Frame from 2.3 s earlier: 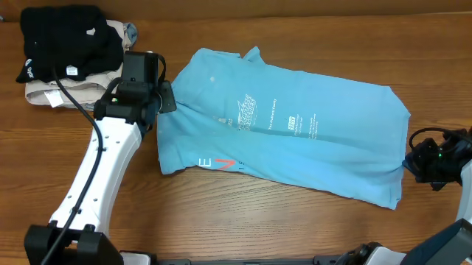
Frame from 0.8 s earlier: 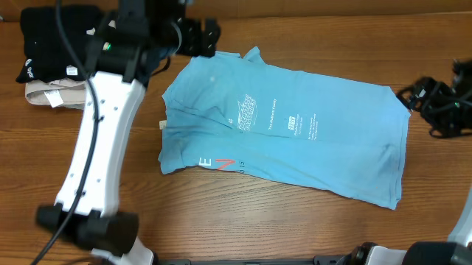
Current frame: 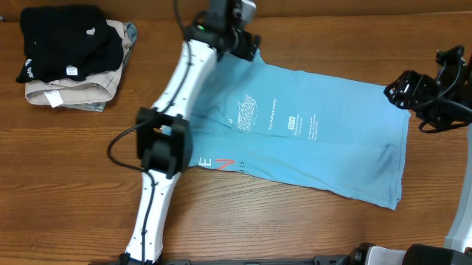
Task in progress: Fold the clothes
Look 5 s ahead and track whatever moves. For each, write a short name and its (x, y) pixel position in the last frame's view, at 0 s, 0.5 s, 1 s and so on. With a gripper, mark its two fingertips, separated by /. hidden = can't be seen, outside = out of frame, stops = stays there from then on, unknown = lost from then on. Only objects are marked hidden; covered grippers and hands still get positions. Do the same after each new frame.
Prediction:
robot's left gripper: (234, 37)/(260, 47) (243, 49)/(264, 59) (254, 48)/(256, 48) (249, 45)/(251, 46) (233, 89)/(238, 90) (235, 73)/(248, 76) (234, 68)/(248, 72) (236, 69)/(248, 72) (235, 66)/(246, 69) (233, 72)/(246, 76) (236, 71)/(237, 71)
robot's right gripper: (384, 92)/(414, 108) (389, 99)/(420, 115) stops

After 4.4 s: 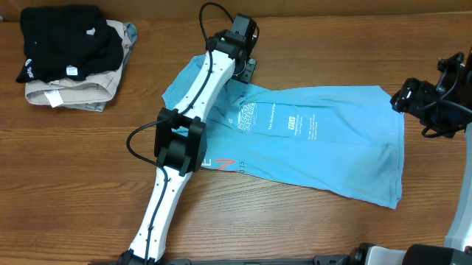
robot's left gripper: (232, 71)/(247, 75) (238, 73)/(238, 73) (235, 30)/(235, 30) (229, 25)/(229, 25) (227, 31)/(227, 32) stops
robot's right gripper: (391, 101)/(422, 116) (391, 100)/(423, 116) (397, 84)/(428, 99) (386, 73)/(413, 86) (375, 87)/(397, 97) (386, 96)/(393, 99) (382, 96)/(397, 102) (387, 102)/(391, 103) (379, 103)/(379, 103) (328, 129)/(339, 131) (343, 109)/(357, 114)

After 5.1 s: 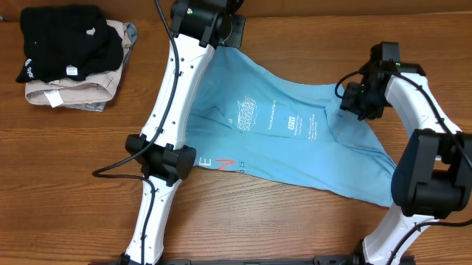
light blue t-shirt: (277, 127) (277, 127) (277, 127) (280, 119) (285, 110) (285, 117) (279, 124) (272, 131) (269, 133) stops
robot's left gripper: (224, 33)/(224, 33) (224, 33)/(224, 33) (224, 33)/(224, 33) (216, 29)/(218, 29) (211, 26)/(211, 26) (194, 57)/(194, 57) (198, 91)/(198, 91) (183, 107)/(184, 107) (171, 121)/(181, 123) (164, 113)/(192, 116) (166, 59)/(195, 58)
robot's right gripper: (340, 108)/(354, 113) (332, 116)/(344, 120) (338, 115)/(338, 115) (407, 47)/(407, 47) (437, 59)/(437, 59) (424, 84)/(424, 84) (415, 112)/(416, 112) (416, 129)/(416, 129) (396, 141)/(402, 146) (394, 132)/(412, 148) (395, 130)/(413, 144)

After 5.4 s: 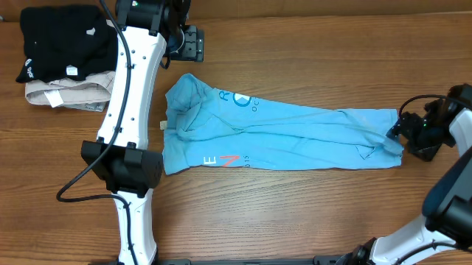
light blue t-shirt: (267, 132) (267, 132) (267, 132) (269, 133) (277, 133) (282, 132) (266, 132) (262, 132) stops
robot's right gripper: (387, 134)/(408, 150) (374, 140)/(393, 150) (374, 140)/(391, 149) (378, 142)/(379, 142) (407, 139)/(407, 139) (382, 125)/(382, 126) (330, 122)/(331, 123) (298, 122)/(300, 123) (270, 121)/(280, 123) (291, 121)/(304, 123) (290, 141)/(301, 143)

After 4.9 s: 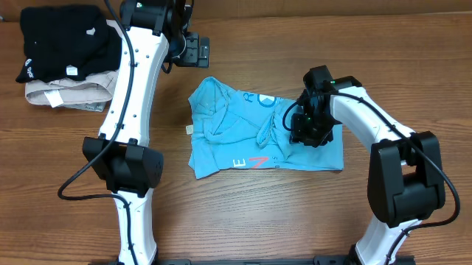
light blue t-shirt: (261, 131) (261, 131) (261, 131) (261, 131) (261, 131) (261, 131) (261, 131) (261, 131) (248, 132) (240, 131) (256, 130)
robot's left gripper: (166, 63)/(203, 62) (165, 63)/(203, 63) (166, 63)/(203, 62) (172, 69)/(209, 72) (186, 90)/(217, 98) (189, 116)/(218, 120) (190, 124)/(219, 128) (209, 130)/(210, 130) (189, 131)/(189, 131) (182, 112)/(183, 112) (227, 97)/(228, 97)
robot's right gripper: (290, 142)/(303, 144) (285, 143)/(285, 143) (254, 155)/(260, 155) (273, 114)/(295, 117) (307, 109)/(335, 116) (307, 108)/(337, 115) (307, 108)/(338, 116) (314, 109)/(331, 113) (311, 129)/(311, 129) (297, 138)/(297, 138) (297, 138)/(297, 138)

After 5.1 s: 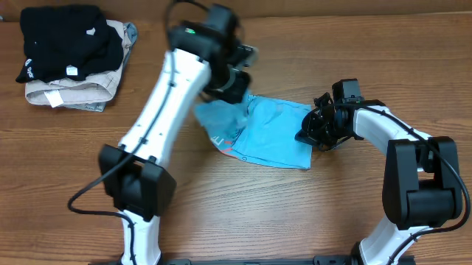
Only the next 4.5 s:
light blue t-shirt: (260, 130) (268, 133) (272, 134) stops
robot's left gripper: (243, 100)/(243, 100) (277, 122)/(277, 122) (287, 121)/(287, 121) (295, 107)/(295, 107) (300, 118)/(326, 127) (263, 73)/(297, 76) (189, 46)/(222, 39) (181, 46)/(216, 43) stops
robot's right gripper: (297, 138)/(297, 138) (308, 113)/(308, 113) (364, 65)/(364, 65) (364, 66)/(364, 66) (366, 66)/(366, 66) (371, 73)/(374, 76) (293, 106)/(311, 107) (263, 116)/(281, 112) (265, 113)/(279, 110) (272, 123)/(272, 123)

